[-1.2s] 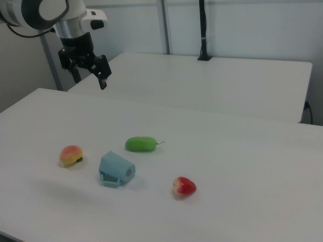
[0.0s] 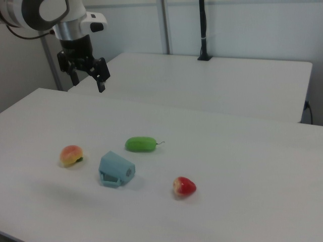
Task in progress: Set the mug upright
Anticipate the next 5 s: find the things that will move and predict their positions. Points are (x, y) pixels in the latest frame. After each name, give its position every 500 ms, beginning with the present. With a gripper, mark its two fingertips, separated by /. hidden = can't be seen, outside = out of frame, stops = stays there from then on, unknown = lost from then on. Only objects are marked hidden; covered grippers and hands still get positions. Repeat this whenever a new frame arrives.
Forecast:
light blue mug: (117, 169) (117, 169) (117, 169) (117, 169) (117, 169) (117, 169) (117, 169) (116, 168) (116, 167) (110, 152) (104, 138)
gripper: (102, 91)/(78, 85) (104, 94)/(81, 88) (101, 99)/(78, 94) (93, 102)/(74, 99) (97, 119)/(80, 120) (108, 144)/(93, 148) (118, 158)/(104, 164) (124, 161)/(120, 164) (126, 161)/(123, 162) (121, 152)/(120, 153) (114, 134)/(112, 134)

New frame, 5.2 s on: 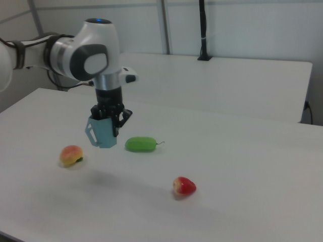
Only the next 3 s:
light blue mug: (102, 132) (120, 146) (134, 158) stops
gripper: (117, 136)/(114, 135) (141, 149)/(138, 149) (147, 161)/(145, 161) (150, 163)/(140, 162) (150, 129)/(126, 124) (120, 90)/(99, 79) (93, 83)/(73, 72)

